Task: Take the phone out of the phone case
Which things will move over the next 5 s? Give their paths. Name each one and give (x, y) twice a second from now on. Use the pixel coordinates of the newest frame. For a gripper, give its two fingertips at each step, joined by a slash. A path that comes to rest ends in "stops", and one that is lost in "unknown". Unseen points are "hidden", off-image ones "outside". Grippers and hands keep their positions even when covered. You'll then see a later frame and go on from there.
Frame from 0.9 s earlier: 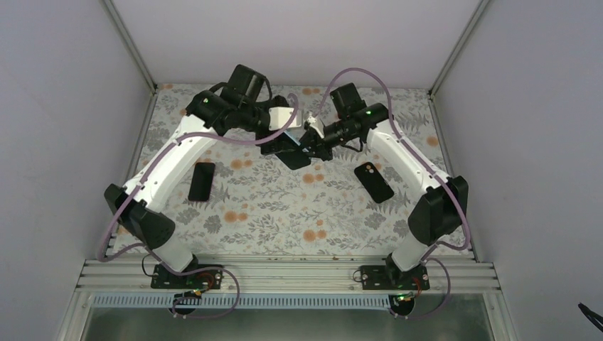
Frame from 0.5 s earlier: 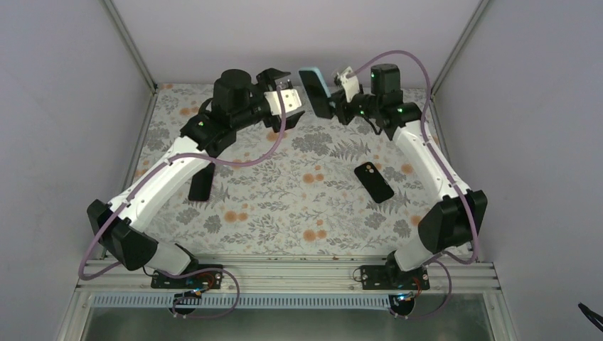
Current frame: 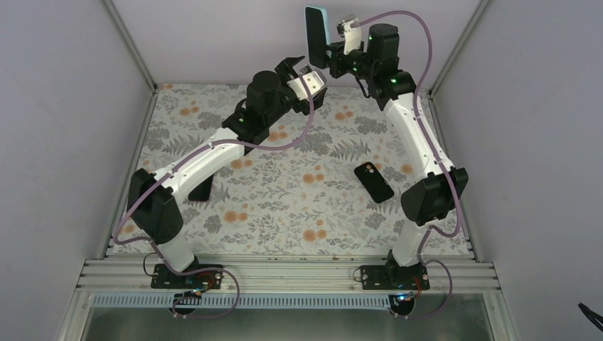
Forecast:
black phone: (317, 37) (308, 37) (307, 43) (304, 42) (300, 37) (294, 32) (291, 34) (243, 67) (259, 172) (274, 199) (278, 202)
light blue phone case: (318, 37) (310, 37) (309, 43) (306, 42) (302, 37) (297, 32) (296, 33) (336, 76) (339, 179) (332, 201) (332, 202)
robot's left gripper: (304, 58)/(325, 88) (299, 48)/(324, 75) (293, 49)/(319, 75) (287, 48)/(315, 70) (275, 45)/(302, 61) (286, 54)/(292, 57) (282, 55)/(287, 58) (226, 77)/(227, 78) (247, 176)/(247, 178) (267, 190)/(261, 215) (290, 165)/(284, 199)
robot's right gripper: (321, 49)/(322, 48) (314, 52)/(315, 52) (313, 59)/(314, 58) (310, 55)/(311, 55) (298, 54)/(300, 54) (290, 53)/(291, 52) (290, 55)/(291, 54) (353, 82)/(354, 81) (348, 191)/(348, 190) (338, 207)/(350, 196) (351, 166)/(367, 145)

